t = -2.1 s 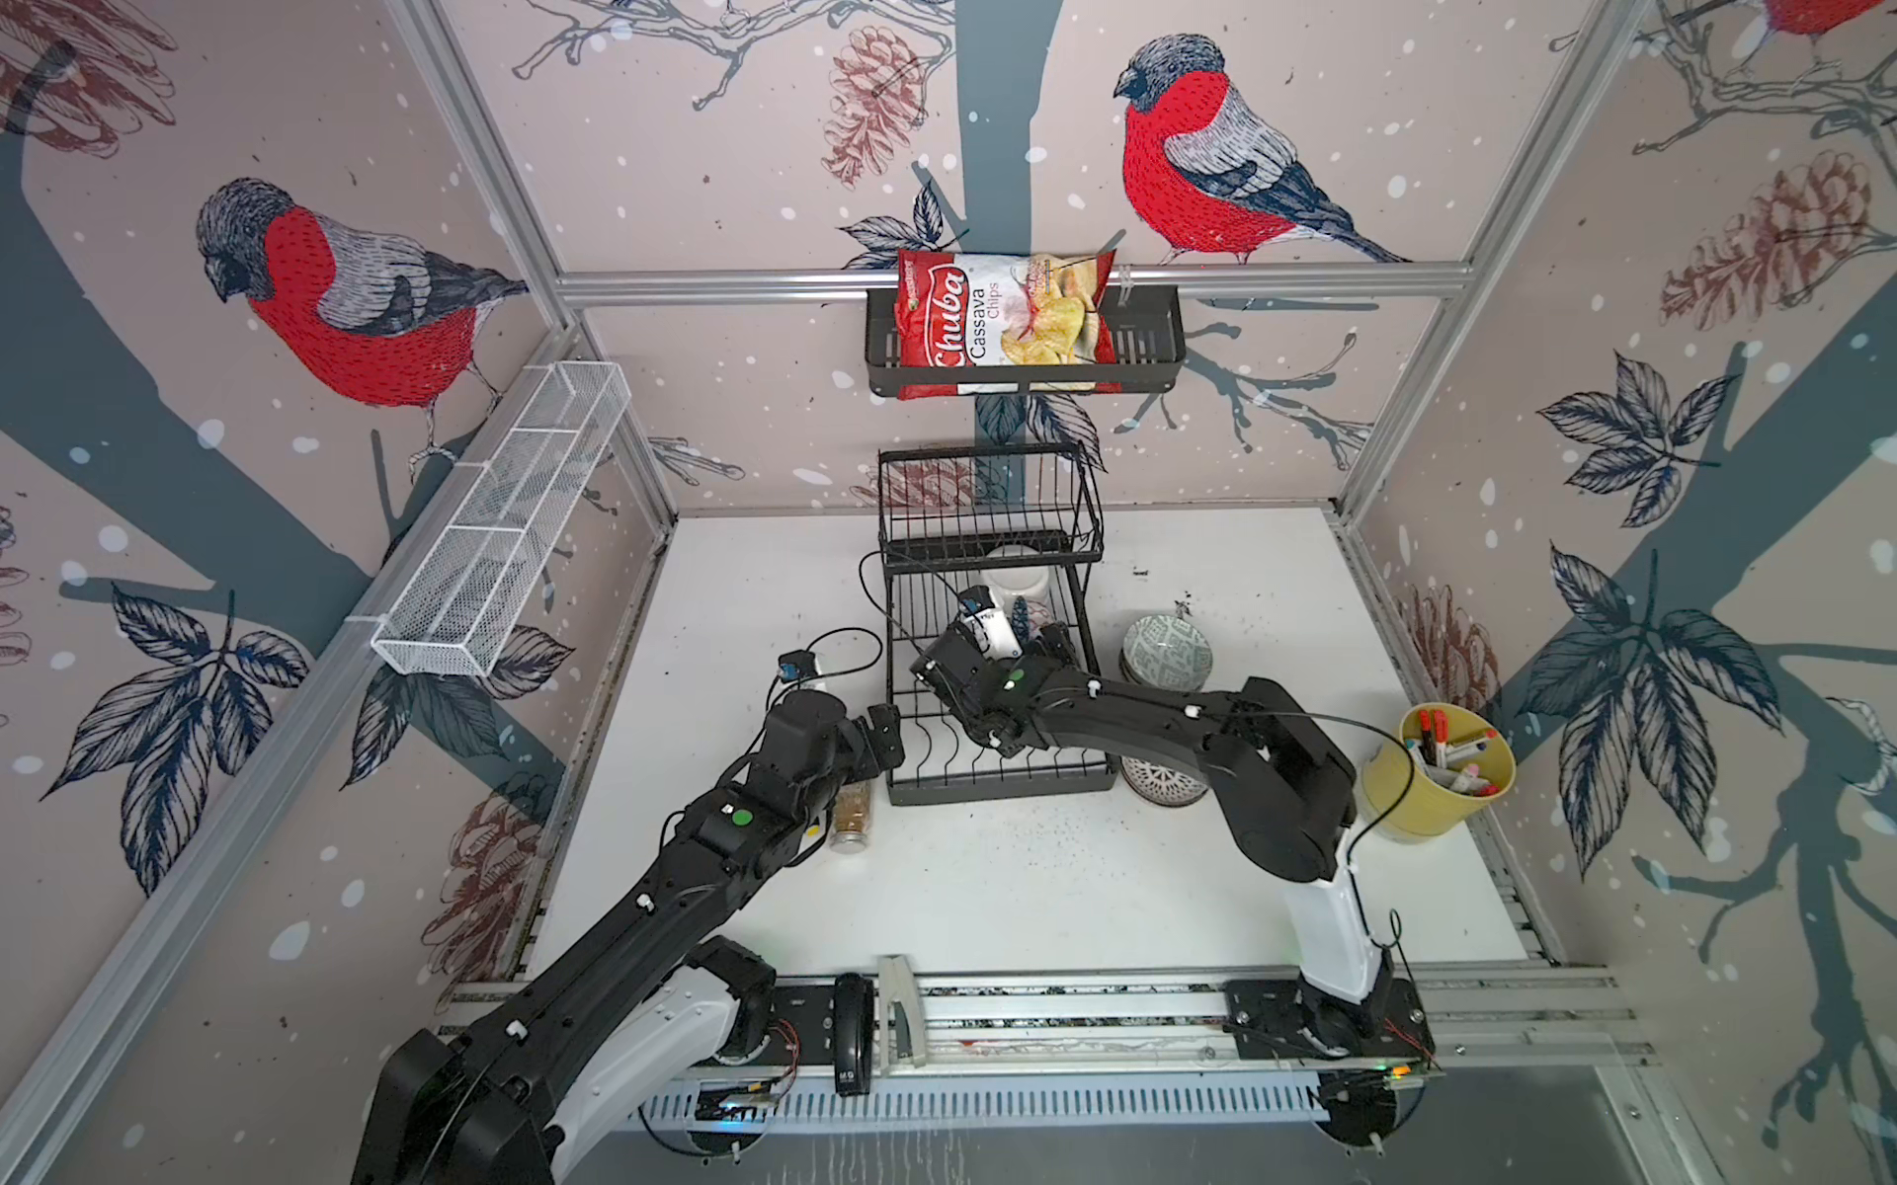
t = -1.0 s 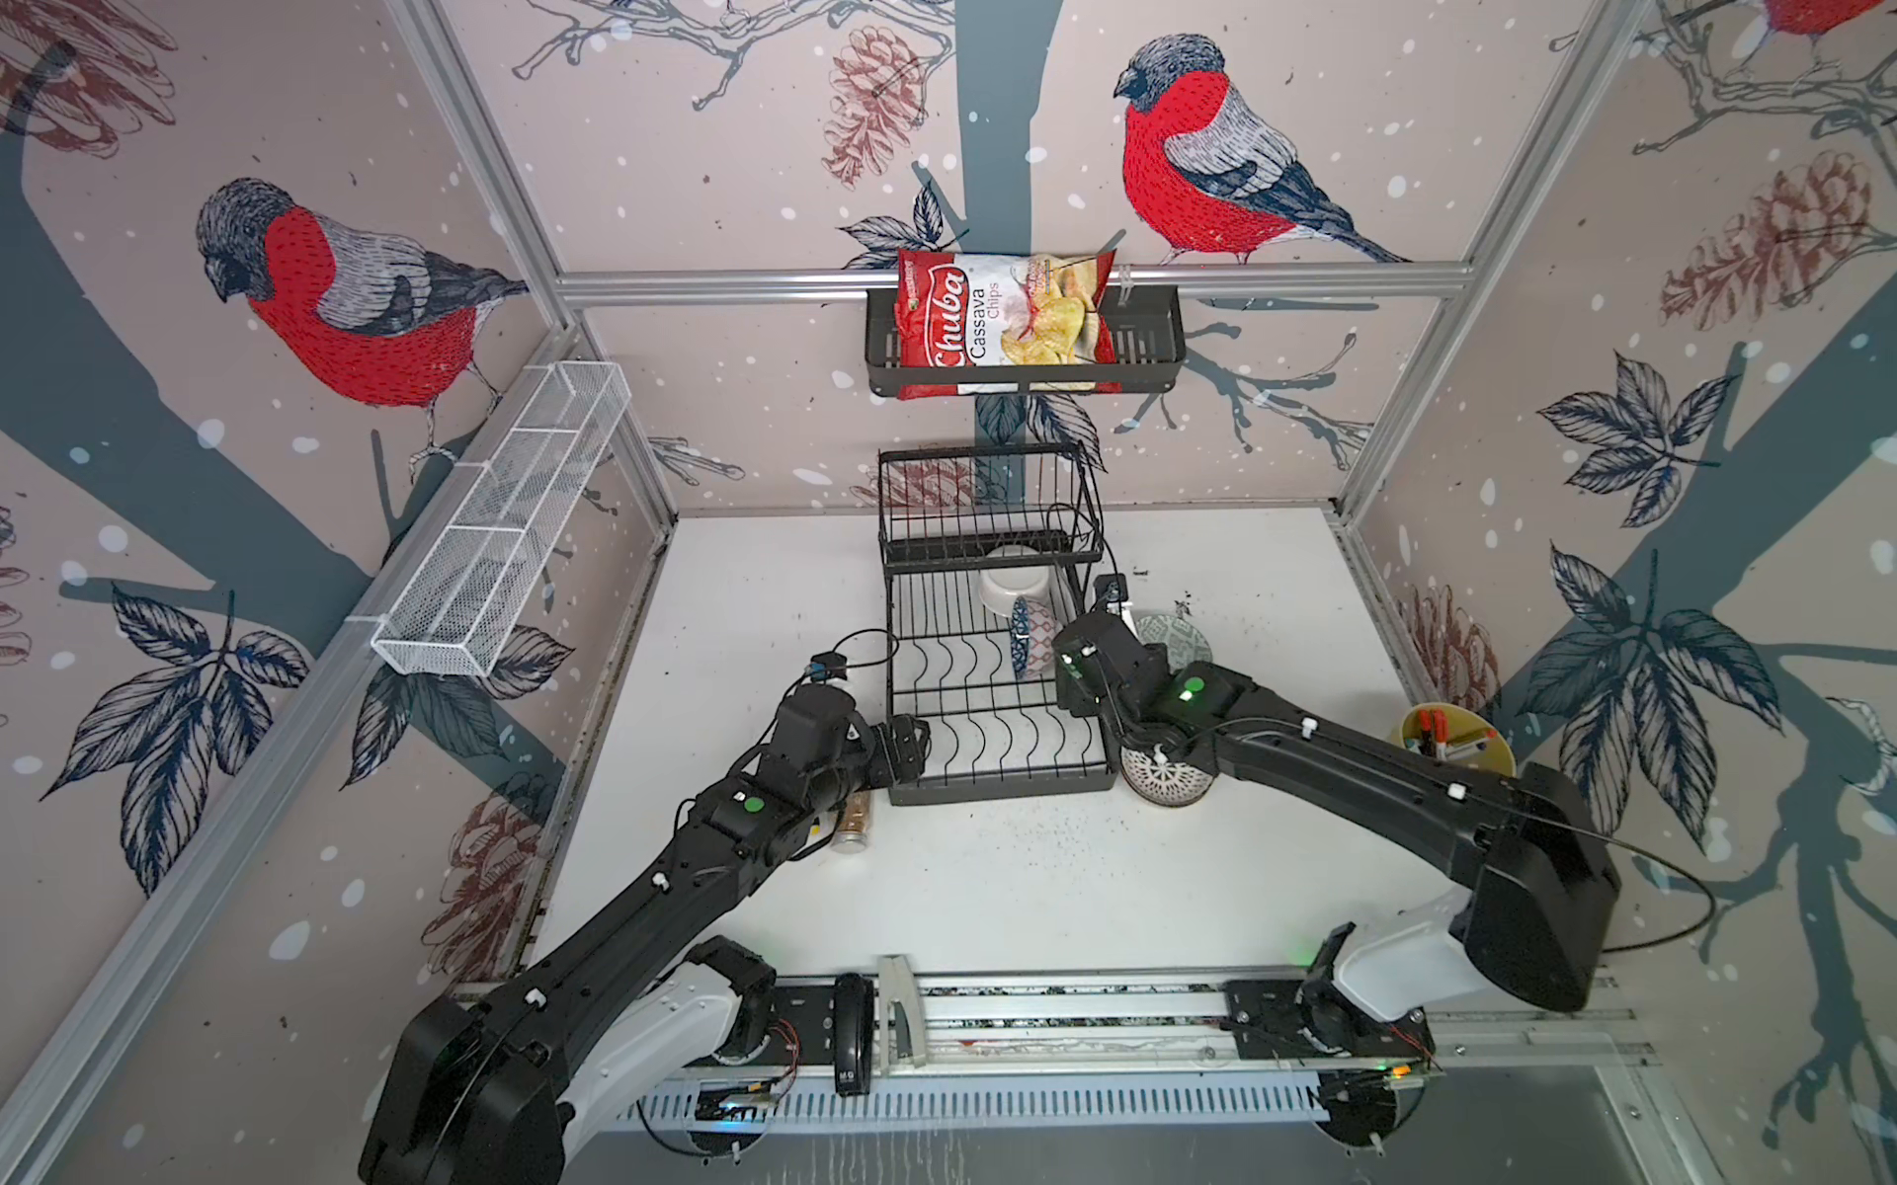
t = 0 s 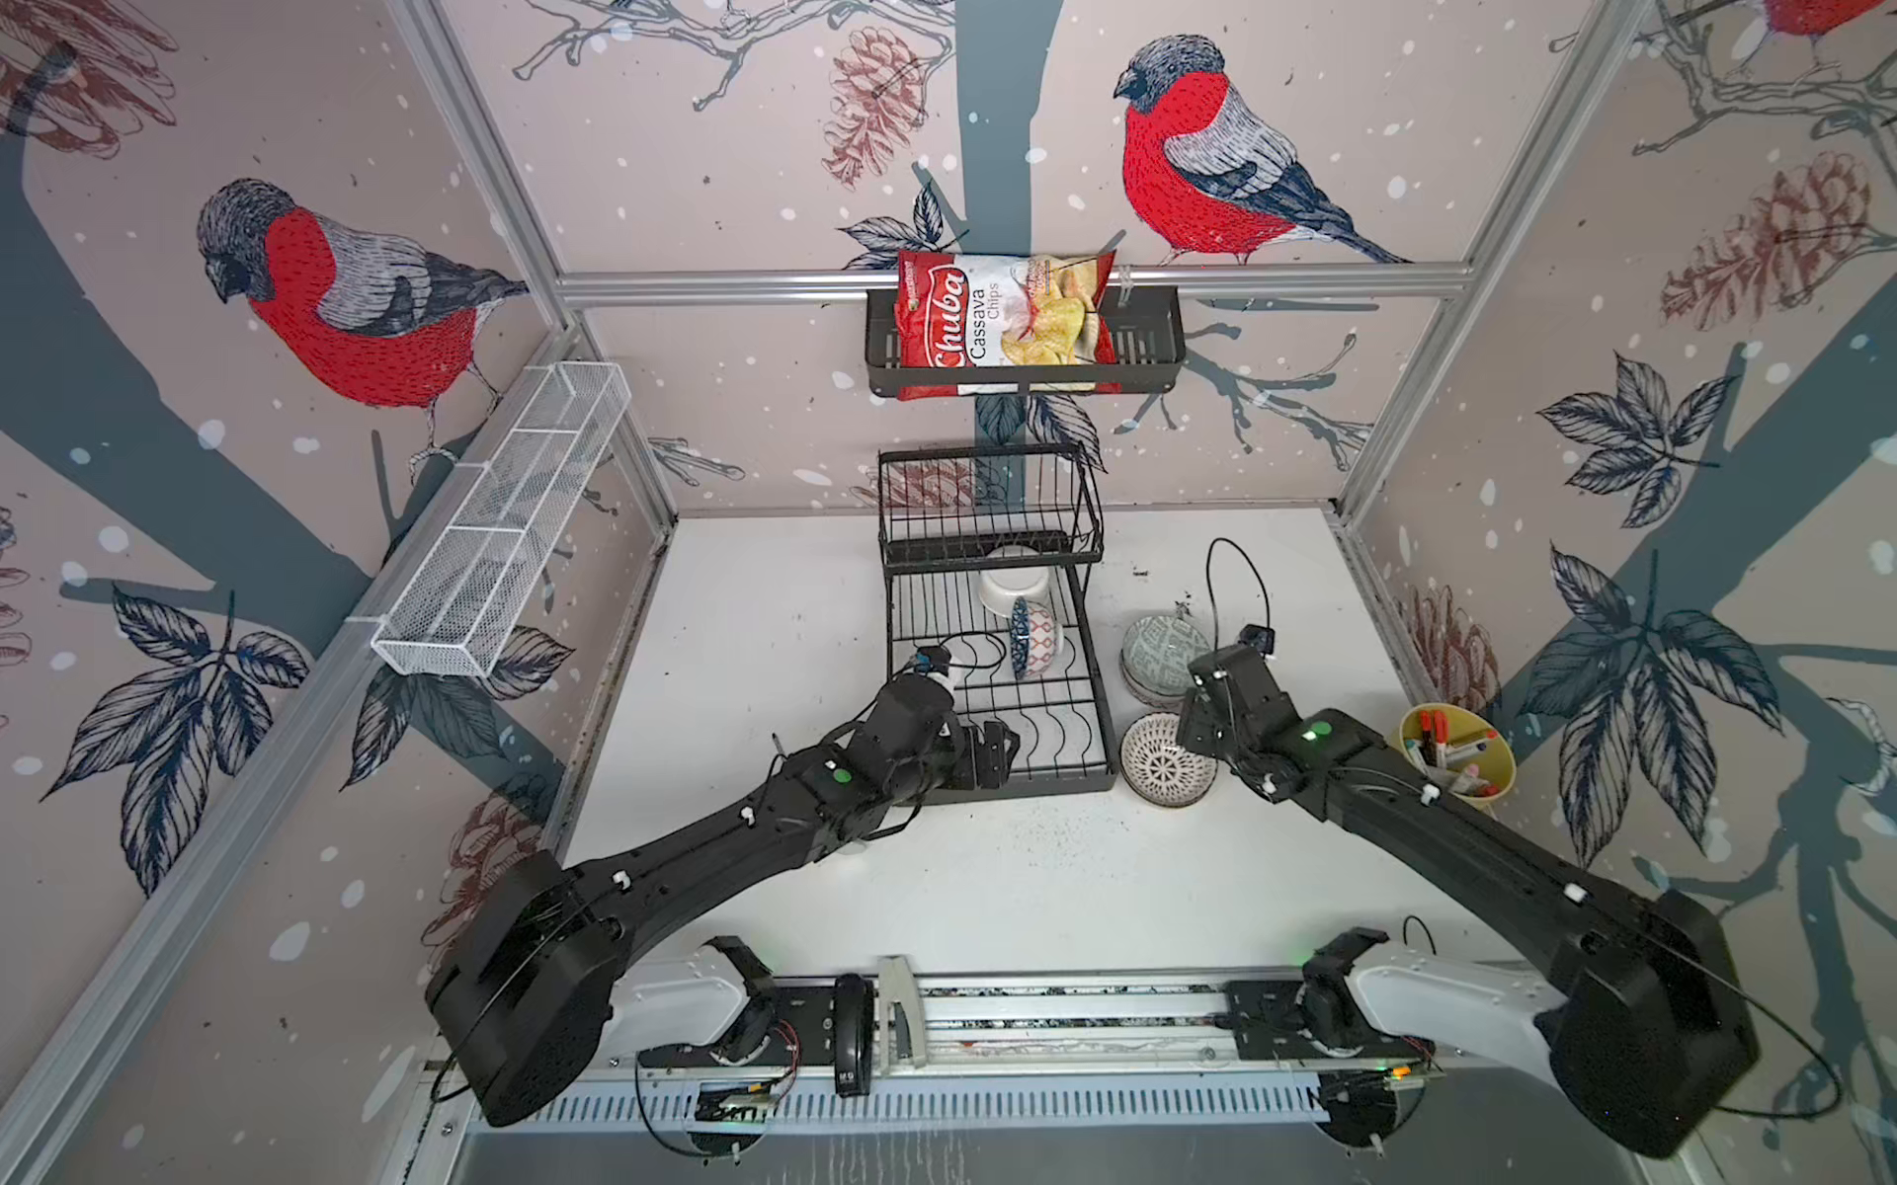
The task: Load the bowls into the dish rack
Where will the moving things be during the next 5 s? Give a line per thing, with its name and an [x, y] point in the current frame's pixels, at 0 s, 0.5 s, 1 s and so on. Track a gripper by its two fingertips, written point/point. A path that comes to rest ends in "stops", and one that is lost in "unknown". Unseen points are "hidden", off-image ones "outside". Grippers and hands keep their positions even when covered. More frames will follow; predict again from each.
white lattice-patterned bowl: [1165, 761] [1165, 761] [1165, 761] [1163, 755] [1159, 745] [1156, 736] [1137, 715] [1097, 691] [1052, 672] hidden hidden
robot's left gripper: [953, 739]/[1017, 741] [967, 739]/[1030, 742] [973, 740]/[1034, 743] [968, 737]/[1030, 741] [964, 736]/[1027, 739] [959, 733]/[1022, 737] [910, 732]/[977, 728] [860, 746]/[928, 736] [851, 759]/[919, 747] stops
robot's right gripper: [1190, 711]/[1245, 724] [1187, 737]/[1230, 748] [1192, 743]/[1219, 750] [1200, 748]/[1213, 751] [1205, 746]/[1210, 747] [1205, 738]/[1210, 739] [1185, 712]/[1190, 712] [1149, 684]/[1154, 684] [1089, 654]/[1094, 653] [1027, 636]/[1031, 635] [1003, 625]/[1007, 623]

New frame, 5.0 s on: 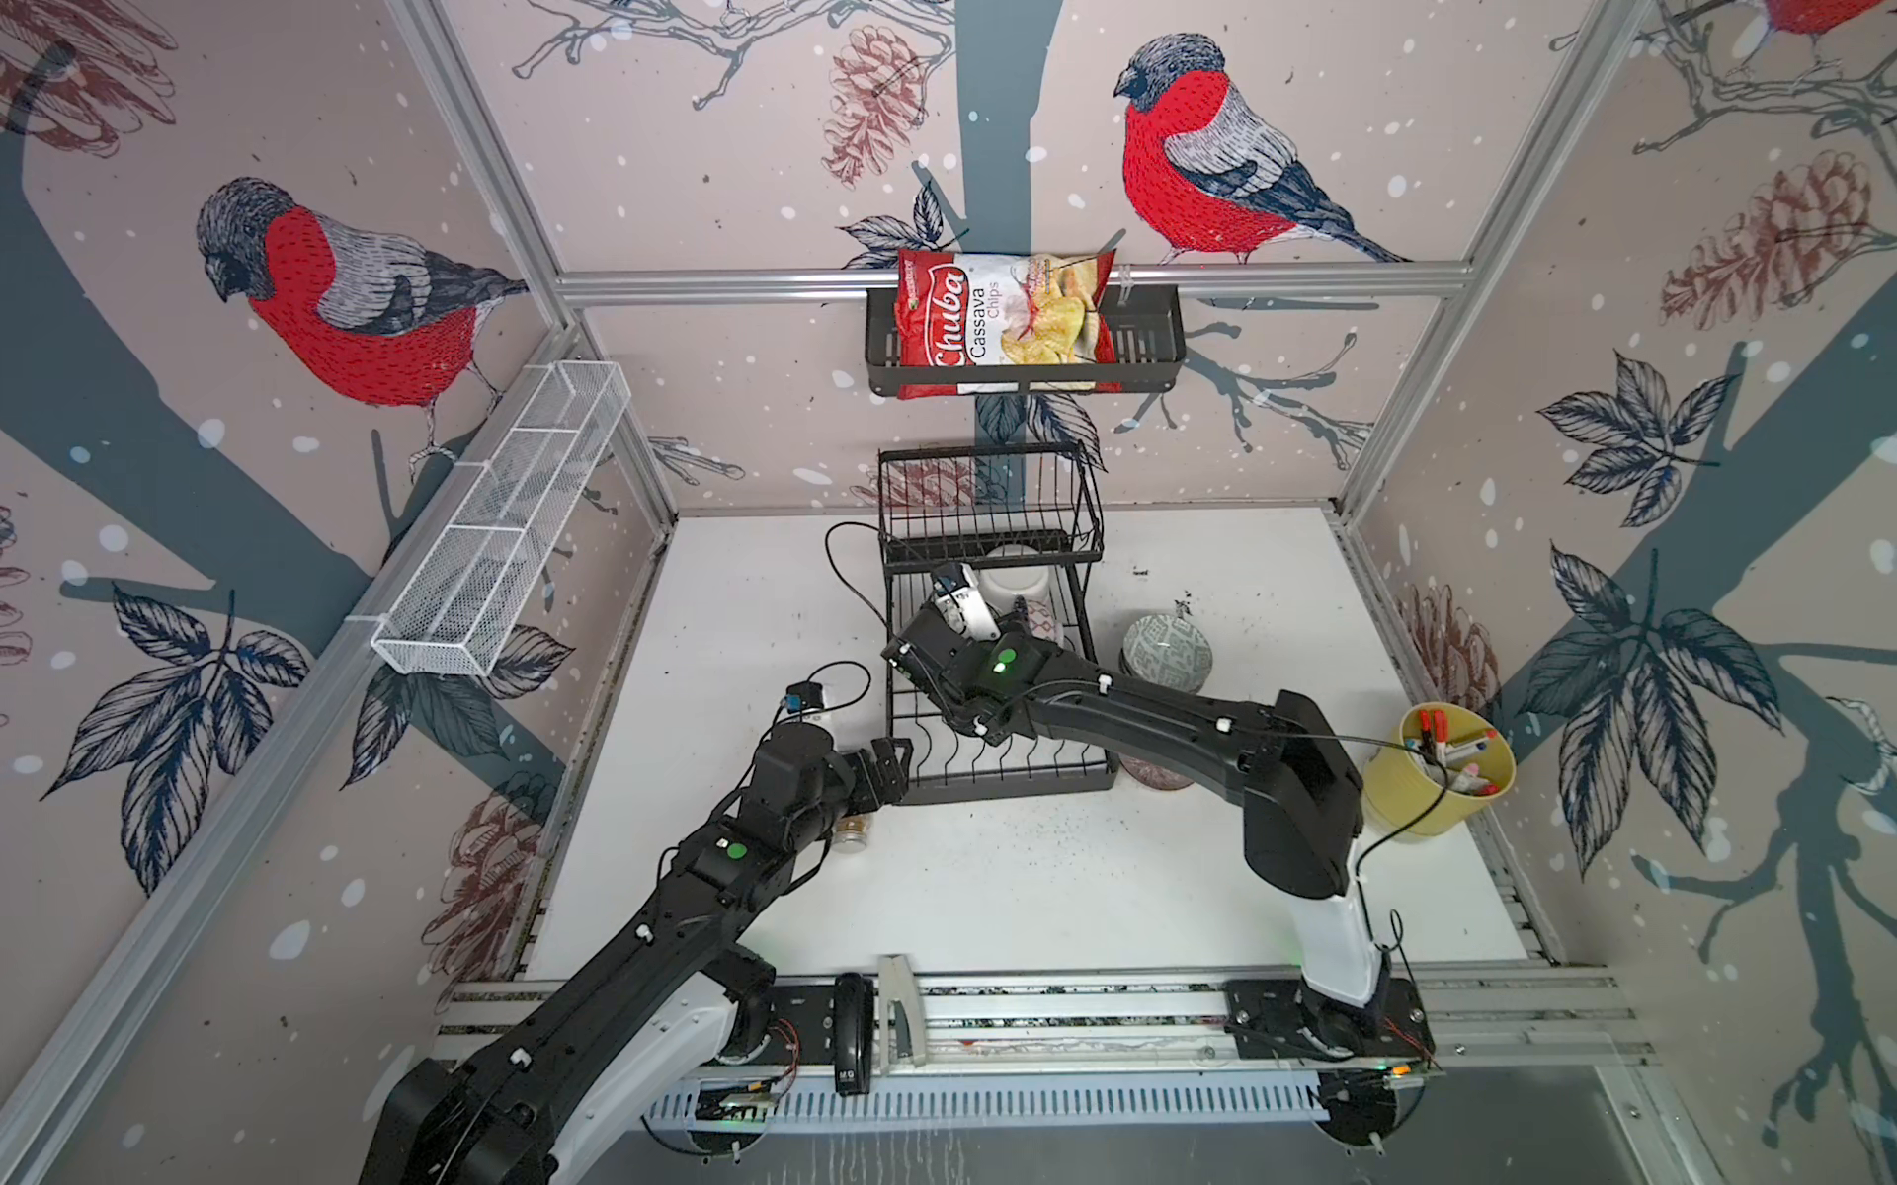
robot's right gripper: [1003, 625]/[1007, 623] [998, 626]/[1002, 624] [1001, 621]/[1004, 619] [1008, 618]/[1011, 616] [1011, 614]/[1014, 612] [1007, 614]/[1009, 613] [995, 621]/[997, 620] [986, 630]/[994, 624] stops

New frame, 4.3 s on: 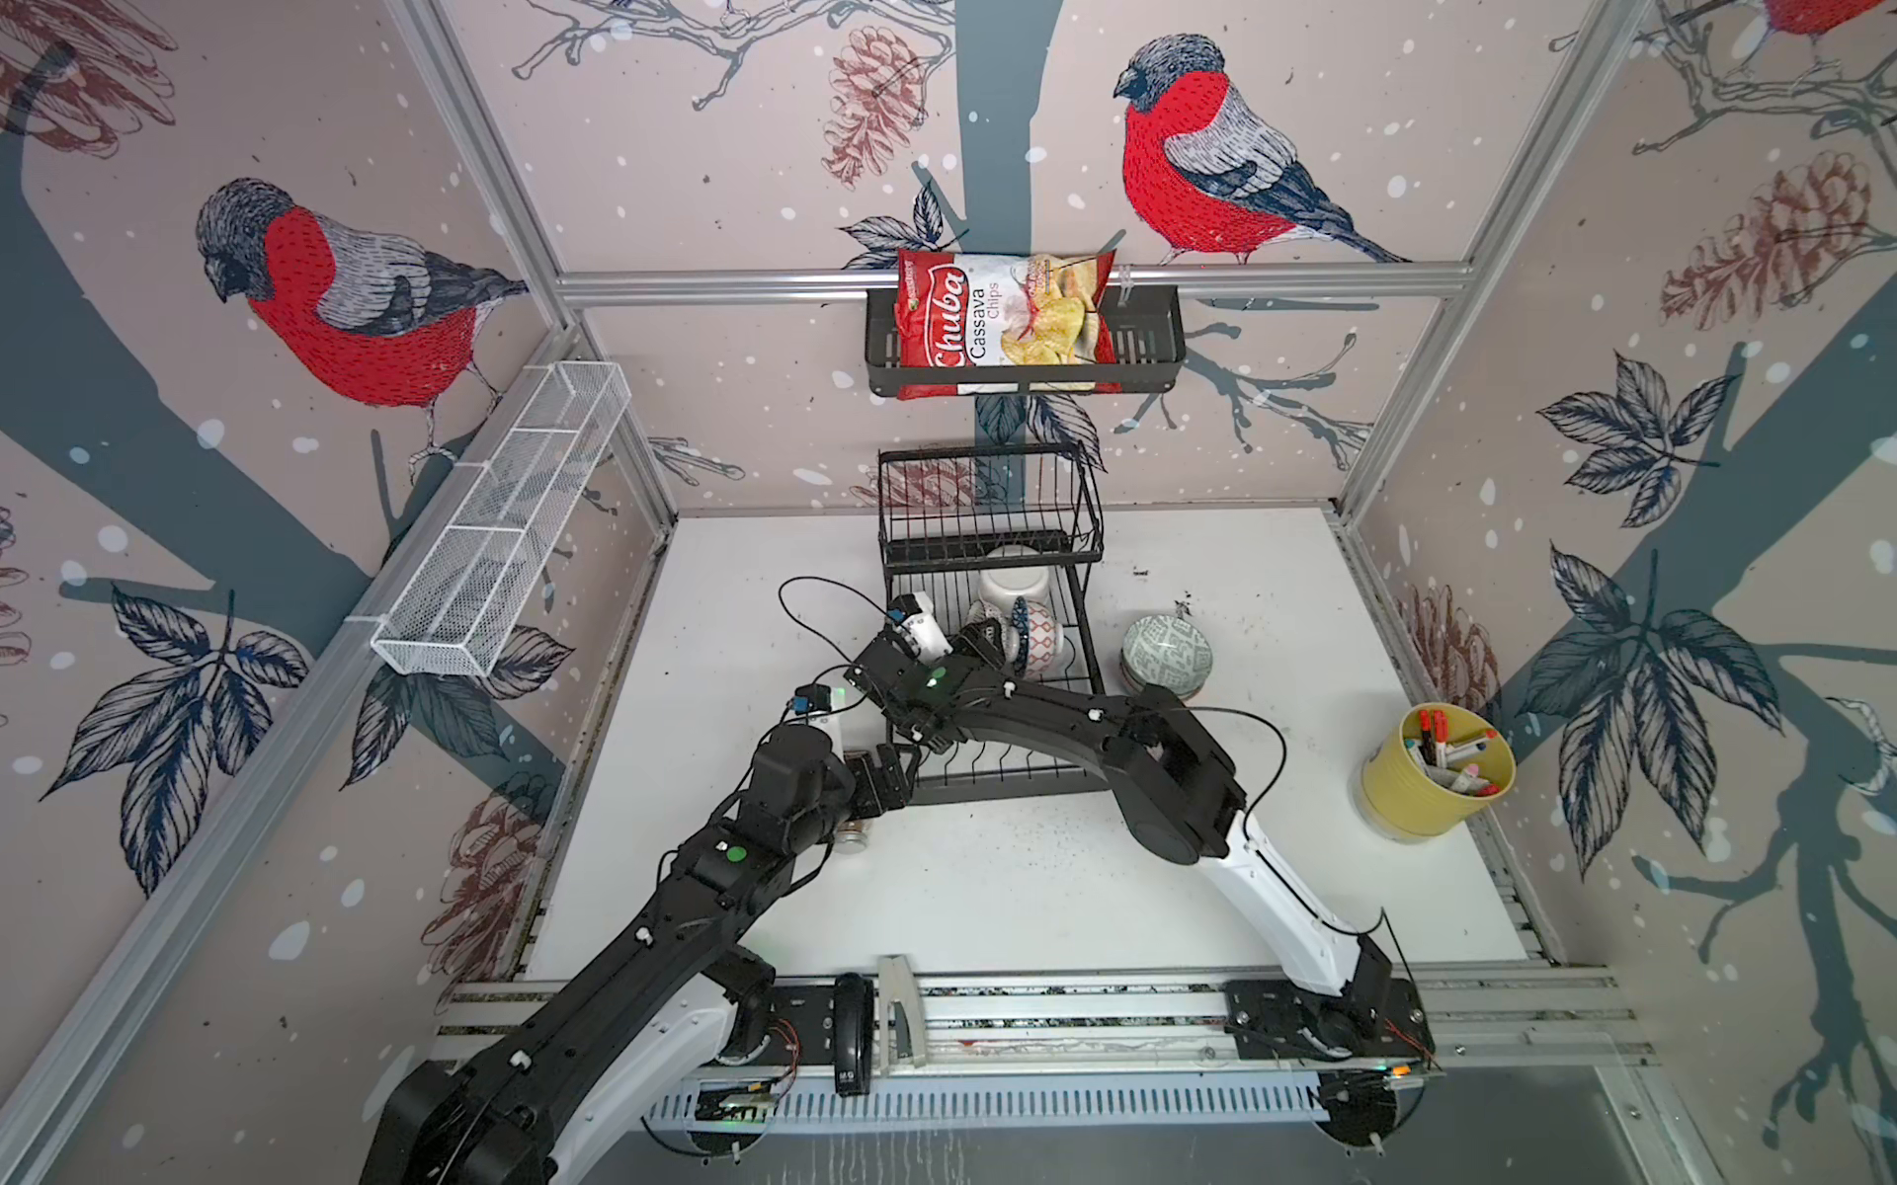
robot's left gripper: [859, 763]/[917, 751] [860, 758]/[918, 747] [879, 748]/[933, 743] [909, 747]/[965, 747] [961, 745]/[1018, 750] [996, 742]/[1052, 750] [1006, 745]/[1061, 752] [904, 737]/[967, 731] [867, 759]/[925, 749] [888, 759]/[919, 754] [896, 764]/[907, 762]
robot's right gripper: [970, 640]/[993, 622] [964, 635]/[1000, 614] [994, 641]/[1036, 622] [1039, 653]/[1086, 640] [1116, 668]/[1164, 665] [1177, 715]/[1224, 721] [1191, 740]/[1232, 749] [1192, 749]/[1218, 756] [1200, 756]/[1208, 758] stops

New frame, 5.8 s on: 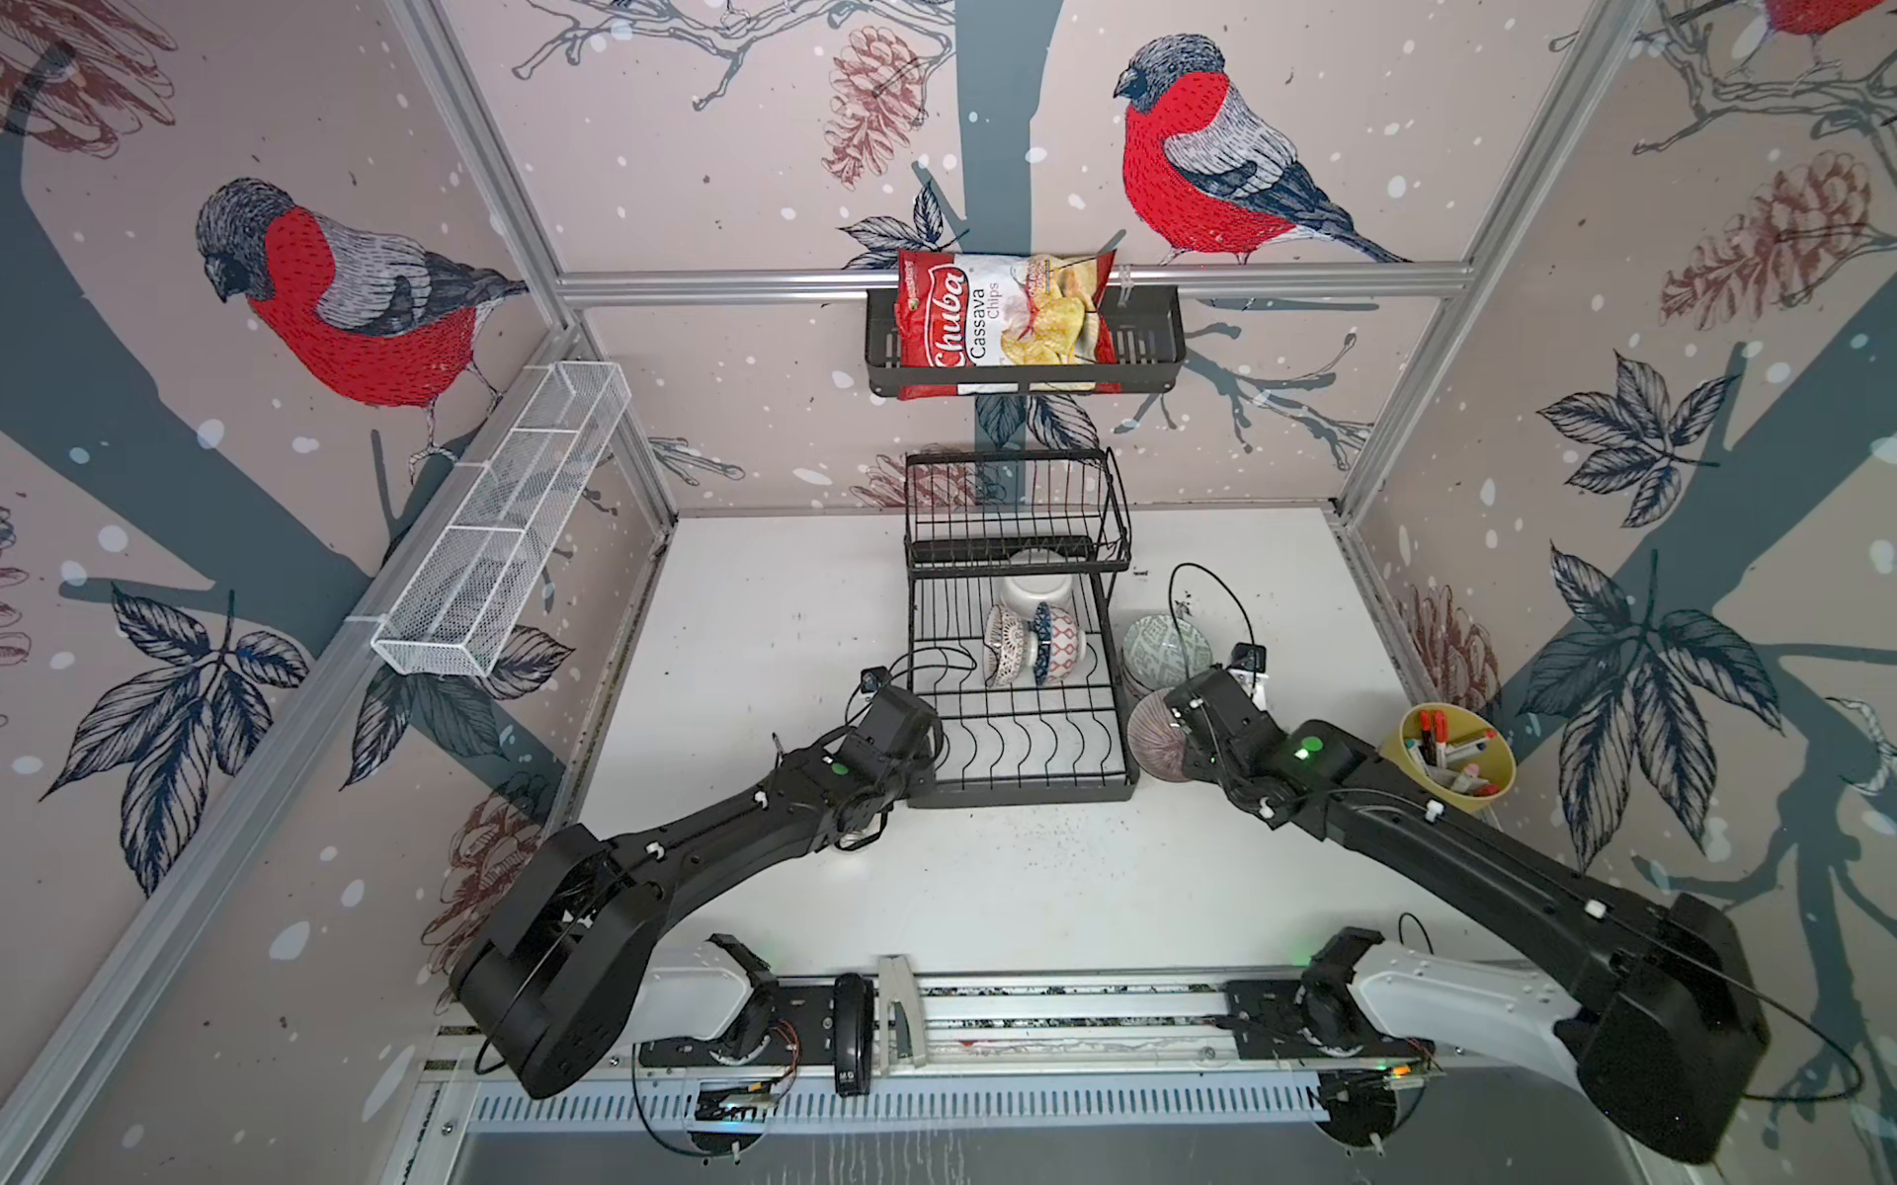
pink bowl: [1168, 735] [1136, 716] [1079, 696] [1025, 678] [987, 670] [980, 661] [972, 652] stops
robot's left gripper: [912, 764]/[916, 763] [915, 764]/[920, 763] [915, 768]/[919, 768] [921, 781]/[934, 779] [908, 784]/[953, 778] [868, 771]/[931, 759] [839, 765]/[902, 746] stops
robot's right gripper: [1218, 737]/[1223, 738] [1191, 711]/[1196, 711] [1129, 685]/[1135, 684] [1062, 669]/[1067, 669] [1014, 661]/[1019, 660] [992, 645]/[997, 644] [992, 636]/[997, 635] [994, 642]/[998, 640] [992, 633]/[995, 632] stops

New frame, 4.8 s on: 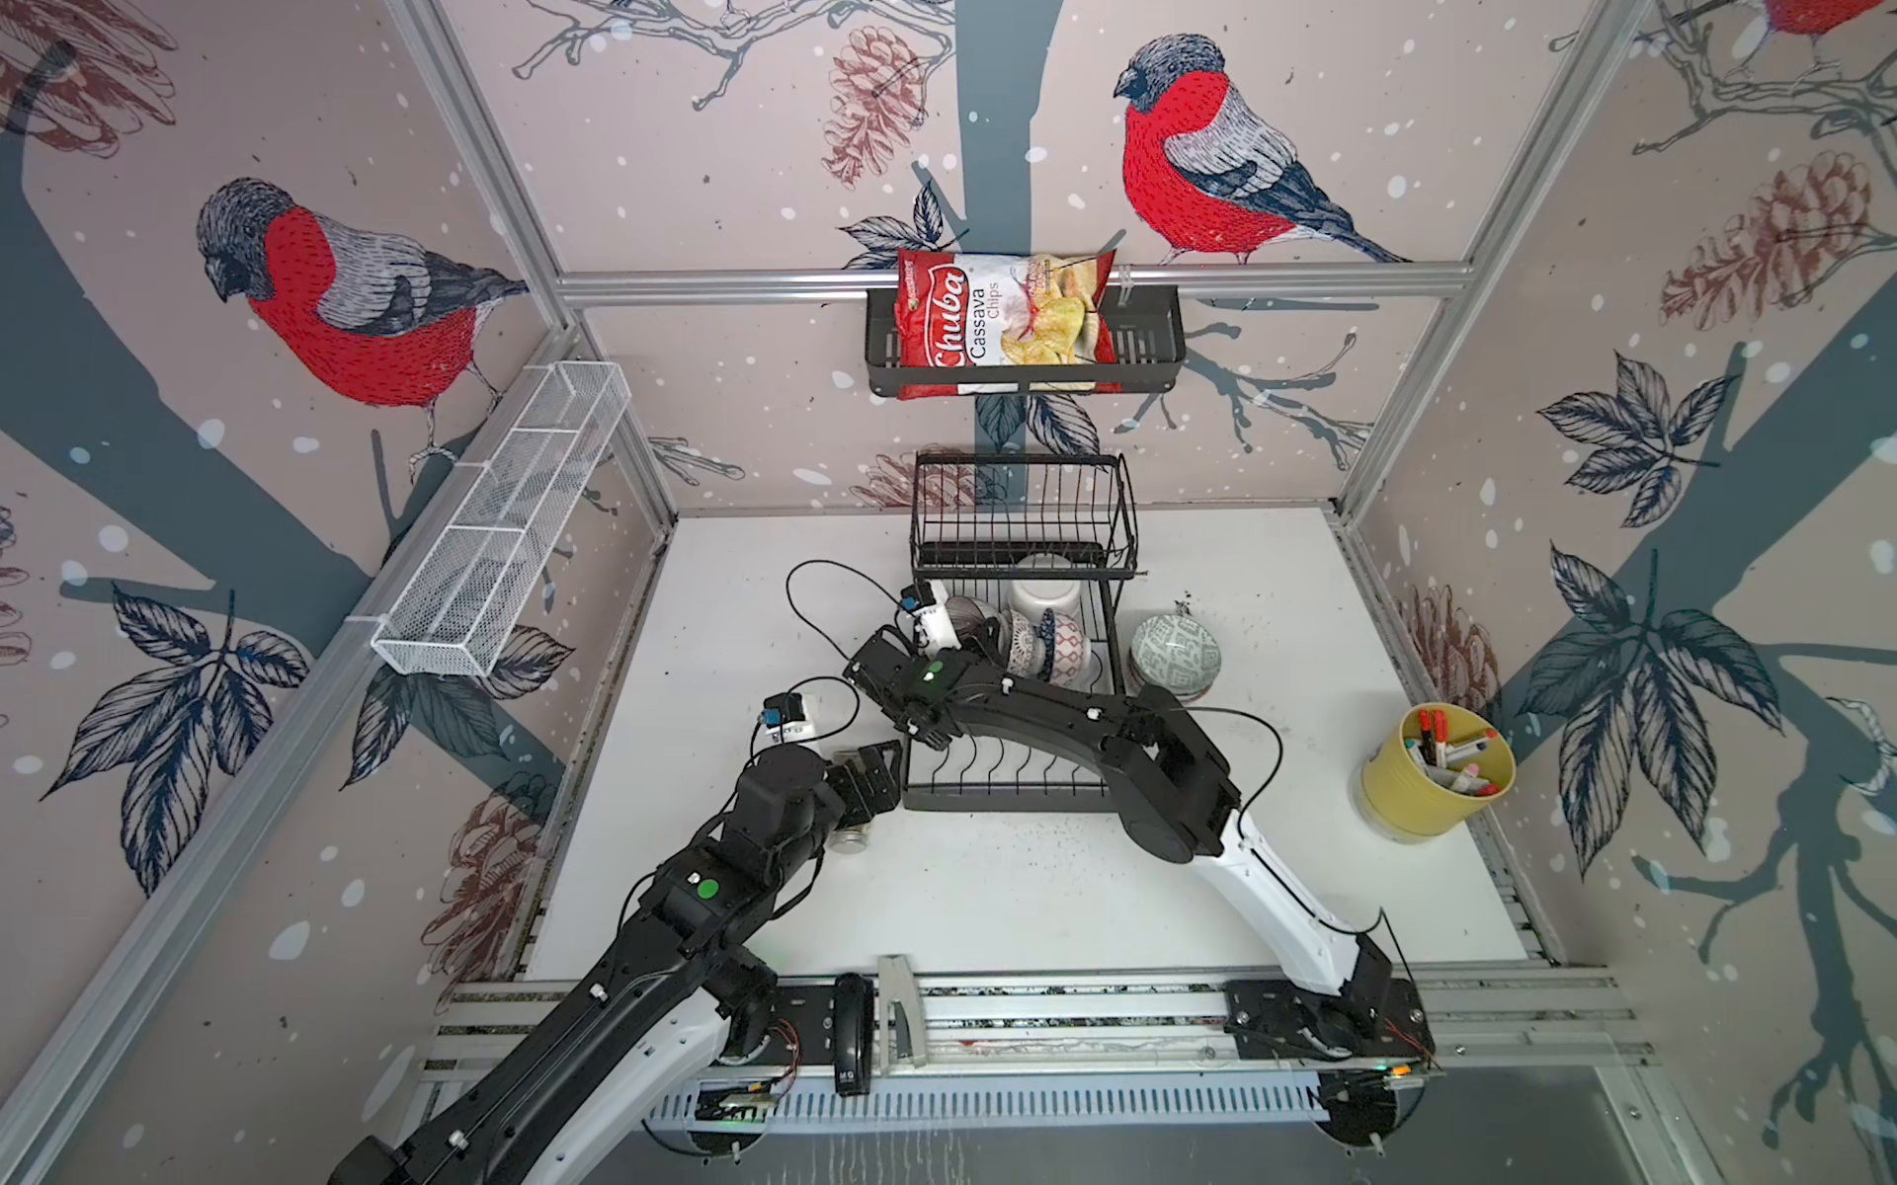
robot's right gripper: [991, 625]/[994, 623] [986, 629]/[989, 628] [979, 628]/[982, 627] [969, 630]/[973, 627] [964, 636]/[973, 631] [961, 646]/[974, 638] [956, 656]/[975, 645] [948, 661]/[977, 644] [937, 664]/[981, 640] [935, 676]/[993, 646] [938, 681]/[1000, 651]

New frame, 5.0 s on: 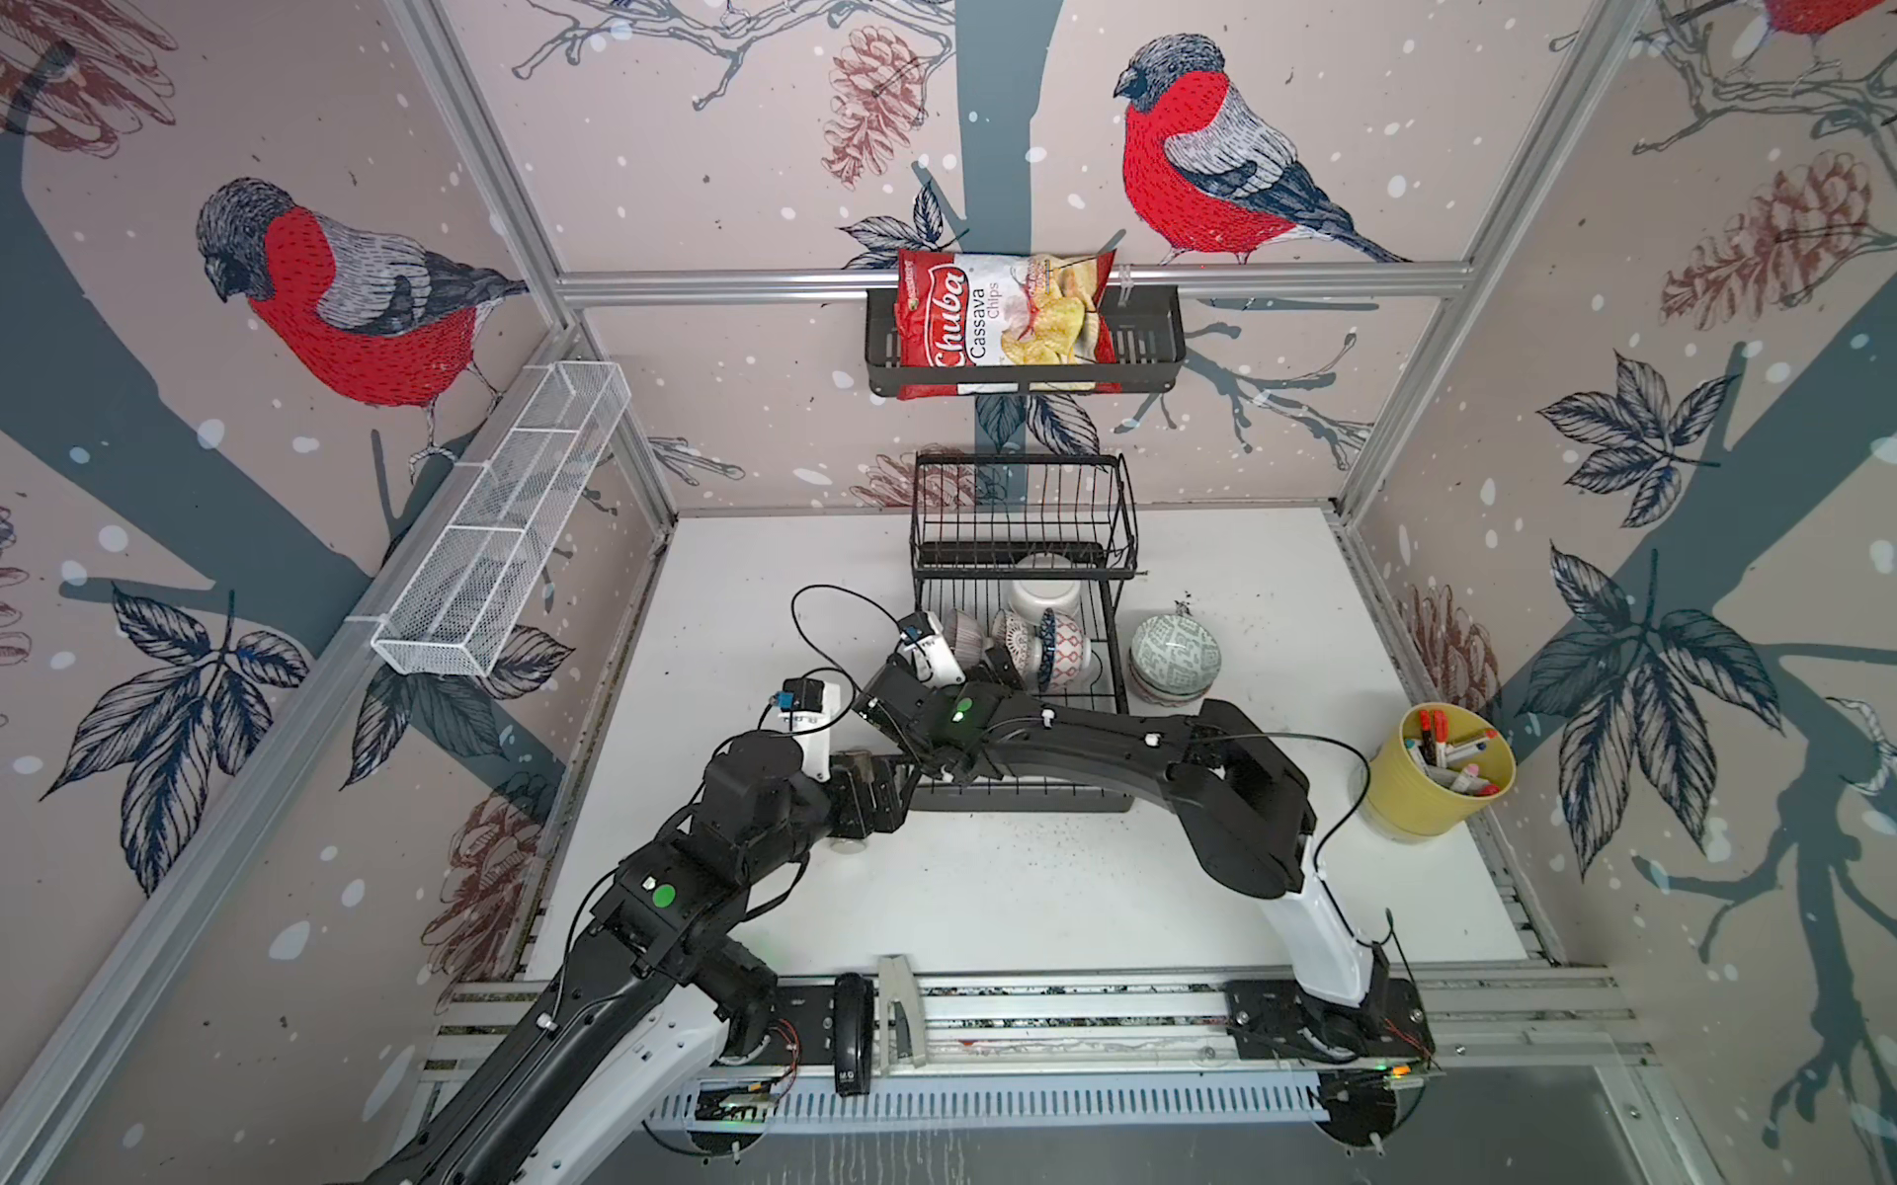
robot's left gripper: [852, 756]/[917, 755] [848, 741]/[912, 742] [843, 724]/[907, 725] [843, 721]/[911, 715] [836, 713]/[902, 697] [858, 689]/[914, 680] [881, 705]/[912, 701] [908, 711]/[914, 710] [905, 712]/[911, 711] [906, 720]/[912, 719] [908, 730]/[913, 729]
robot's right gripper: [938, 681]/[1000, 651] [941, 679]/[1006, 648] [966, 661]/[1039, 637] [1034, 662]/[1114, 649] [1115, 662]/[1197, 664] [1142, 663]/[1221, 672] [1160, 652]/[1235, 665] [1187, 645]/[1249, 663] [1202, 658]/[1245, 673] [1205, 663]/[1233, 673] [1210, 665]/[1221, 669]

